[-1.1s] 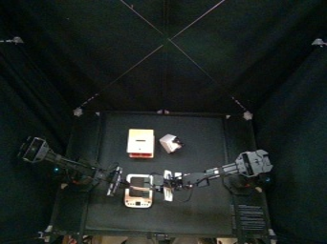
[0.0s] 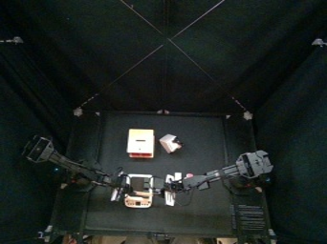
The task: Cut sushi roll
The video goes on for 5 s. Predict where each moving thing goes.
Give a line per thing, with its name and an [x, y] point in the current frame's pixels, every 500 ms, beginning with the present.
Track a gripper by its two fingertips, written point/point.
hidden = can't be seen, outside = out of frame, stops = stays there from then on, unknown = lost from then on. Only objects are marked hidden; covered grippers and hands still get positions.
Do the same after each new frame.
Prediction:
wooden toy knife: [140, 194] [137, 195] [137, 194] [137, 192] [136, 188] [137, 185] [136, 188] [137, 191] stops
robot's left gripper: [135, 193]/[134, 194] [134, 192]/[134, 193] [134, 194]/[134, 195] [133, 193]/[133, 194] [133, 190]/[133, 191] [133, 184]/[132, 185] [133, 189]/[133, 190] [134, 193]/[134, 193] stops
robot's right gripper: [158, 198]/[158, 194] [158, 196]/[158, 192] [157, 196]/[158, 192] [157, 194]/[158, 190] [157, 193]/[157, 189] [156, 192]/[157, 187] [156, 193]/[157, 188] [157, 195]/[158, 190] stops

